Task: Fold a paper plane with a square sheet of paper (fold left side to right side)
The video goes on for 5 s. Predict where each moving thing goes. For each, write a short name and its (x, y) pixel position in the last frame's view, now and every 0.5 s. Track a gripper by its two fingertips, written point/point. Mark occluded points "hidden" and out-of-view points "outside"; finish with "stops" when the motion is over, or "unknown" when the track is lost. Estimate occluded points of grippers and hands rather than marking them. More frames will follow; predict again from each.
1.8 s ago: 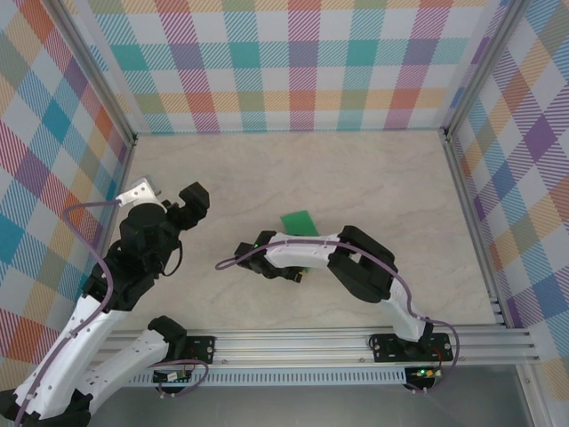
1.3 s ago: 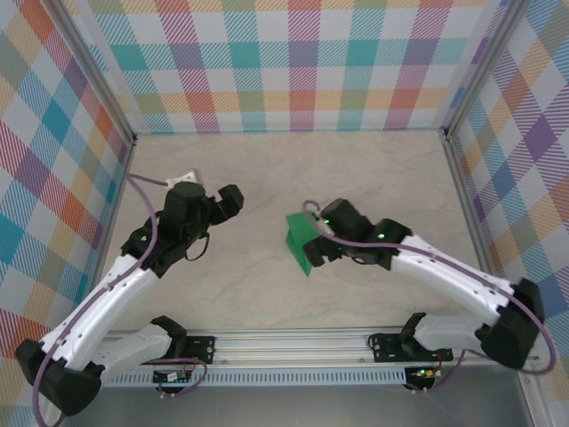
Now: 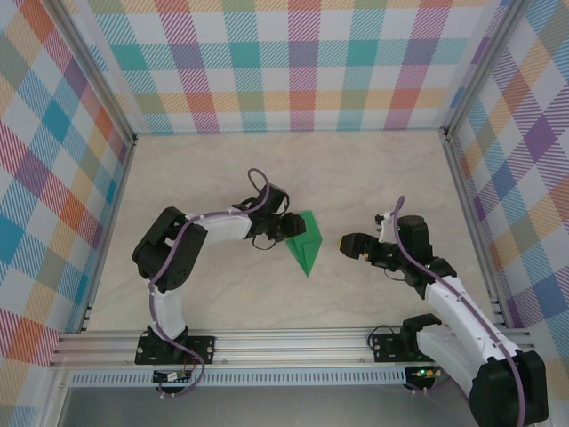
green folded paper: (303, 240) (298, 243) (293, 246) (294, 247) (295, 247) (296, 249) (293, 251) (290, 253) stops
robot's left gripper: (295, 234)/(304, 230) (293, 238)/(295, 238) (290, 237)/(290, 237) (290, 238)/(290, 238) (291, 237)/(291, 237) (291, 240)/(291, 240) (266, 230)/(278, 228) (276, 259)/(290, 264) (290, 270)/(305, 278) (288, 270)/(301, 278) (287, 271)/(297, 277)
robot's right gripper: (339, 243)/(358, 249) (330, 238)/(348, 244) (309, 227)/(320, 233) (301, 229)/(311, 234) (295, 232)/(302, 236) (300, 238)/(302, 239) (305, 238)/(305, 238) (301, 242)/(302, 242) (299, 243)/(299, 243) stops

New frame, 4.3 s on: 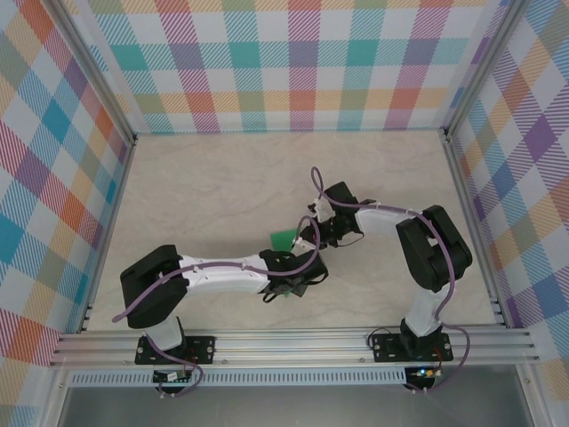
robot's left gripper: (286, 269)/(301, 277) (287, 270)/(299, 277) (286, 273)/(294, 277) (289, 274)/(291, 275) (295, 271)/(295, 271) (288, 270)/(295, 274) (288, 271)/(292, 274) (291, 272)/(293, 273) (292, 271)/(295, 272) (292, 268)/(295, 269) (292, 267)/(294, 266)
robot's right gripper: (298, 246)/(299, 246) (298, 246)/(299, 247) (299, 246)/(301, 247) (297, 246)/(301, 247) (295, 242)/(300, 244) (298, 242)/(298, 242) (298, 242)/(299, 243) (315, 222)/(324, 226) (336, 242)/(349, 246) (317, 248)/(327, 253) (298, 249)/(310, 254)

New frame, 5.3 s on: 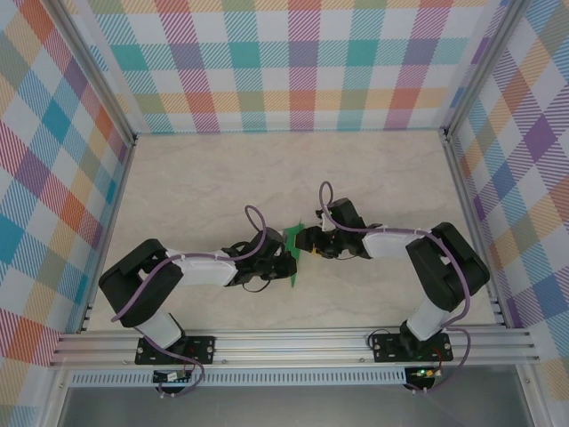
robot's left gripper: (293, 267)/(294, 266) (293, 267)/(295, 266) (293, 267)/(296, 266) (290, 267)/(297, 266) (281, 258)/(292, 255) (271, 254)/(280, 249) (278, 244)/(286, 240) (283, 243)/(288, 241) (286, 242)/(287, 241) stops

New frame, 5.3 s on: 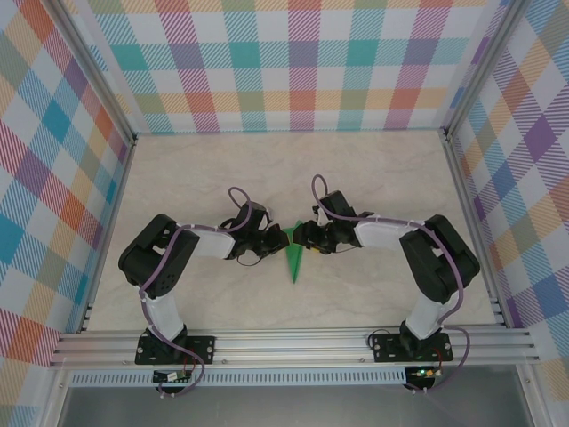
robot's right gripper: (294, 241)/(306, 246) (288, 231)/(301, 237) (290, 233)/(304, 239) (290, 234)/(304, 240) (290, 233)/(304, 239) (297, 224)/(310, 231) stops

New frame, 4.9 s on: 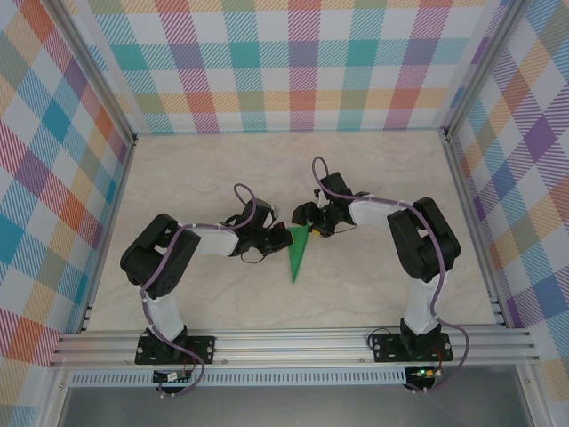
robot's left gripper: (293, 242)/(293, 242) (293, 244)/(293, 244) (293, 244)/(293, 244) (293, 244)/(293, 244) (293, 244)/(293, 244) (285, 234)/(291, 231) (302, 258)/(305, 257) (303, 263)/(306, 262) (300, 267)/(303, 267) (300, 269)/(303, 269) (298, 272)/(300, 271)
robot's right gripper: (293, 223)/(308, 230) (299, 217)/(308, 222) (300, 236)/(300, 236) (300, 240)/(300, 240) stops

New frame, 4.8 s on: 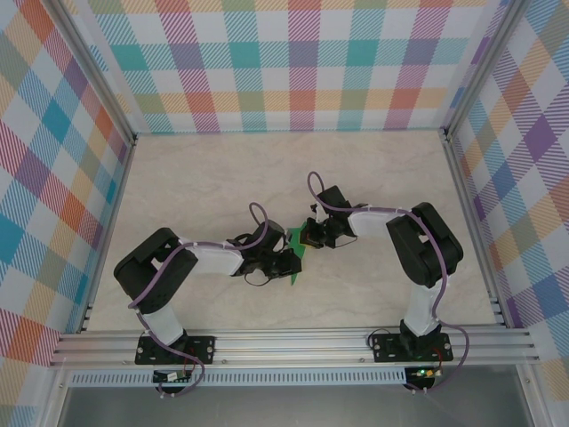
robot's left gripper: (299, 271)/(301, 271) (296, 278)/(298, 277) (286, 285)/(289, 284) (300, 276)/(302, 276) (297, 283)/(299, 283) (293, 285)/(295, 285) (285, 290)/(287, 290) (298, 266)/(300, 266) (295, 273)/(296, 272) stops
robot's right gripper: (301, 243)/(301, 243) (300, 246)/(300, 246) (300, 246)/(300, 246) (300, 246)/(300, 246) (300, 246)/(300, 246) (300, 246)/(300, 246) (300, 246)/(300, 246) (300, 246)/(300, 246) (300, 245)/(300, 245) (299, 249)/(299, 249) (294, 254)/(294, 254)

